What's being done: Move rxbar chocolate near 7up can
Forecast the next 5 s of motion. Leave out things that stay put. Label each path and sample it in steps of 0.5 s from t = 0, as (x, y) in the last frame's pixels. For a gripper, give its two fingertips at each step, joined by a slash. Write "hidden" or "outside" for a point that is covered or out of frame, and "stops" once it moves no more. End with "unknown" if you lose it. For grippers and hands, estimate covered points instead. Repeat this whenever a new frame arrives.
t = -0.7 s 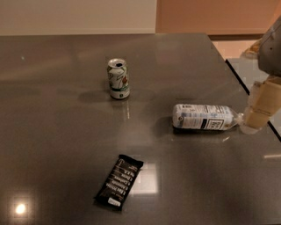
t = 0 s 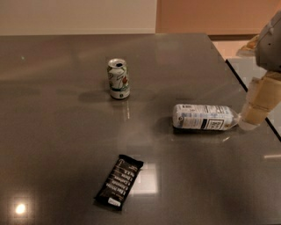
robot gripper: (237, 54)/(245, 128) (207, 61)/(225, 135) (178, 68)/(206, 142) (151, 78)/(189, 153) (133, 95)/(179, 169) (120, 111)/(172, 180) (111, 124)/(166, 186) (104, 133)/(160, 189) (105, 140)/(153, 185) (112, 153)/(146, 183) (119, 159)/(138, 175)

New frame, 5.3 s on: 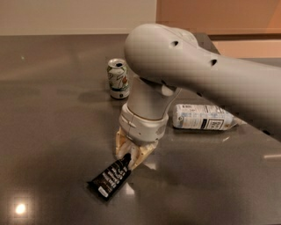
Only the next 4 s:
black rxbar chocolate bar: (111, 178) (120, 163) (127, 141) (132, 121) (135, 107) (135, 101) (134, 99) (138, 103) (138, 103)
robot gripper: (122, 160)/(131, 168) (132, 145)/(139, 153) (140, 125)/(145, 133) (144, 107)/(149, 115) (147, 95)/(151, 103) (147, 90)/(151, 98) (147, 89)/(151, 96) (144, 80)/(154, 105) (141, 66)/(160, 114)

